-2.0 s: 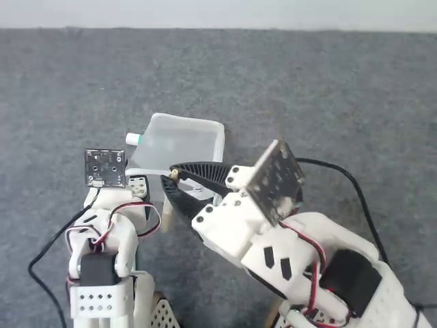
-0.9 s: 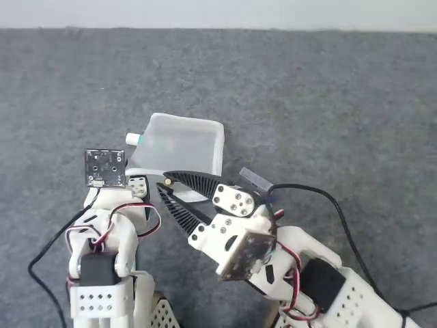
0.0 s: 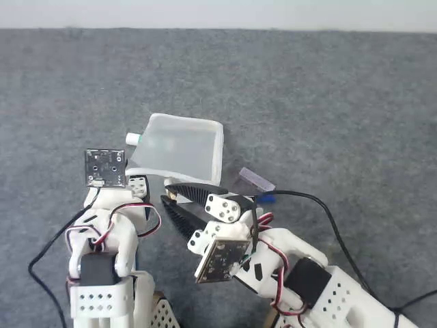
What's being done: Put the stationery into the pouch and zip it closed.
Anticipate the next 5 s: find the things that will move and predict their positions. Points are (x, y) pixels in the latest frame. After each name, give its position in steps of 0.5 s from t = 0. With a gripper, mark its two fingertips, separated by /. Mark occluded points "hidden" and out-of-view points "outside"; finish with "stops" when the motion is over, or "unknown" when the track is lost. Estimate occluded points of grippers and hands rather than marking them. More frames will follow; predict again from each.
translucent mesh zipper pouch: (178, 155) (178, 154) (178, 155) (178, 155) (178, 155) (178, 155) (178, 155) (178, 155) (178, 155) (156, 152) (156, 152)
beige pen with gold end: (169, 185) (173, 180) (175, 184) (175, 184) (174, 185) (174, 187) (176, 190) (184, 189) (171, 159) (154, 145) (154, 145)
left gripper: (126, 163)/(130, 167) (126, 163)/(130, 167) (126, 163)/(130, 167) (126, 163)/(130, 167) (126, 163)/(130, 167) (126, 163)/(130, 167) (126, 163)/(130, 167) (126, 163)/(130, 167) (126, 163)/(130, 167) (108, 161)/(113, 165) (108, 161)/(113, 165)
right gripper: (161, 196)/(165, 187) (168, 187)/(180, 160) (169, 209)/(180, 180) (169, 206)/(181, 178) (168, 200)/(177, 179) (167, 193)/(173, 181) (171, 197)/(175, 185) (172, 199)/(185, 168) (182, 200)/(198, 171) (212, 174)/(232, 146) (218, 164)/(247, 150)

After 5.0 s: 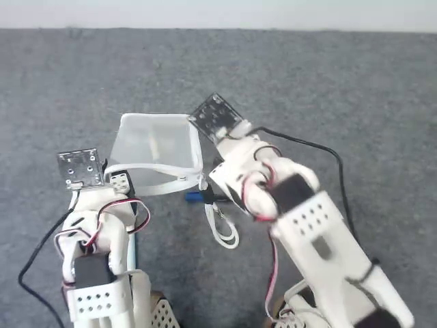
small purple rectangular case: hidden hidden hidden (250, 189) (243, 189) hidden hidden (205, 193) (197, 204) (189, 210) (183, 211)
right gripper: (218, 164)/(247, 150) (223, 171)/(248, 158) (229, 179)/(249, 166) (235, 186)/(250, 174) (230, 185)/(243, 174) (219, 189)/(231, 178) (203, 190)/(215, 179) (189, 192)/(201, 179) (179, 204)/(191, 191) (171, 212)/(183, 197) (166, 213)/(178, 197)

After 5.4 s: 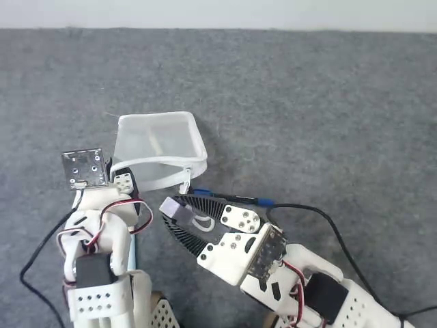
small purple rectangular case: (178, 212) (173, 203) (164, 195) (157, 182) (159, 176) (170, 169) stops
right gripper: (163, 215)/(173, 197) (160, 206)/(170, 189) (151, 198)/(162, 181) (143, 185)/(154, 168) (141, 175)/(152, 160) (152, 163)/(163, 151) (150, 162)/(160, 150) (148, 165)/(160, 149) (147, 167)/(160, 149) (149, 167)/(160, 150) (153, 170)/(163, 155)

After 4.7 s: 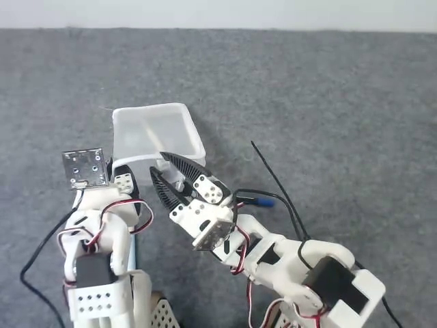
translucent mesh zipper pouch: (156, 143) (156, 143) (156, 144) (153, 145) (150, 147) (134, 149) (120, 150) (117, 150) stops
beige pen with gold end: (153, 137) (154, 137) (160, 131) (163, 131) (160, 132) (146, 134) (132, 135) (129, 135) stops
small purple rectangular case: (169, 169) (169, 170) (162, 150) (152, 133) (145, 129) (129, 130) (115, 132) (112, 133) stops
blue-capped black marker: (230, 198) (230, 198) (230, 198) (230, 198) (230, 198) (230, 198) (230, 198) (230, 201) (234, 202) (246, 198) (246, 195)
left gripper: (112, 159)/(117, 162) (112, 159)/(117, 162) (112, 159)/(117, 162) (109, 159)/(113, 162) (103, 160)/(108, 163) (85, 165)/(90, 167) (72, 168)/(77, 170) stops
right gripper: (150, 167)/(160, 152) (155, 172)/(165, 158) (162, 179)/(168, 174) (176, 172)/(182, 168) (199, 162)/(208, 157) (207, 181)/(221, 167) (200, 202)/(218, 183) (195, 205)/(211, 188) (202, 203)/(208, 191) (216, 190)/(222, 181) (219, 184)/(226, 175)

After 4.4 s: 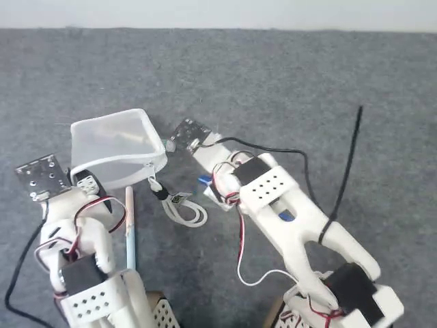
translucent mesh zipper pouch: (116, 149) (117, 149) (117, 148) (117, 148) (117, 148) (119, 147) (122, 145) (122, 145) (125, 143) (142, 146) (168, 150)
beige pen with gold end: (126, 135) (126, 135) (127, 135) (127, 135) (127, 135) (128, 134) (130, 133) (130, 133) (132, 131) (150, 134) (179, 139)
small purple rectangular case: (108, 134) (108, 134) (109, 133) (109, 133) (109, 133) (110, 133) (112, 132) (112, 132) (114, 131) (133, 131) (163, 132)
blue-capped black marker: (246, 199) (246, 196) (246, 193) (245, 192) (244, 195) (239, 199) (232, 206) (218, 200) (209, 184) (209, 174) (216, 167)
left gripper: (69, 168)/(74, 170) (70, 168)/(75, 170) (71, 167)/(76, 169) (72, 167)/(76, 169) (72, 167)/(76, 169) (74, 166)/(79, 168) (79, 164)/(84, 166) (79, 164)/(84, 166) (86, 162)/(91, 164) (99, 154)/(105, 156) (119, 143)/(124, 148)
right gripper: (215, 191)/(221, 182) (218, 185)/(225, 176) (221, 179)/(230, 170) (221, 177)/(233, 169) (220, 178)/(232, 171) (218, 179)/(226, 172) (208, 181)/(216, 175) (200, 175)/(208, 169) (195, 161)/(207, 157) (203, 158)/(216, 152) (216, 161)/(228, 151)

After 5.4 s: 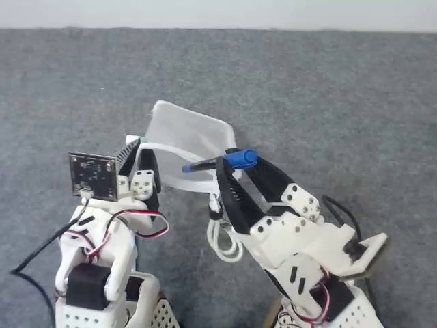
translucent mesh zipper pouch: (189, 149) (196, 146) (201, 143) (201, 144) (199, 143) (187, 139) (163, 131) (117, 125) (76, 125) (59, 130) (48, 134)
beige pen with gold end: (198, 139) (205, 141) (207, 142) hidden hidden (193, 140) (179, 134) (136, 125) (95, 121) (80, 126) (70, 130)
small purple rectangular case: (185, 129) (192, 138) (194, 138) hidden hidden hidden hidden hidden hidden hidden hidden
blue-capped black marker: (218, 163) (216, 161) (208, 156) (195, 142) (191, 139) (176, 136) (152, 130) (110, 129) (72, 135) (56, 144) (46, 150)
left gripper: (139, 139)/(144, 146) (152, 124)/(157, 128) (158, 121)/(163, 125) (157, 122)/(162, 126) (156, 122)/(160, 126) (140, 122)/(145, 125) (113, 118)/(119, 120) (67, 122)/(73, 122) (25, 134)/(31, 131) (10, 145)/(15, 140) (0, 150)/(5, 146)
right gripper: (218, 159)/(228, 150) (213, 162)/(223, 152) (202, 155)/(212, 146) (189, 141)/(202, 132) (185, 141)/(203, 126) (185, 143)/(204, 124) (198, 147)/(220, 131) (204, 146)/(228, 132) (195, 132)/(219, 121) (178, 113)/(204, 105) (163, 131)/(186, 115)

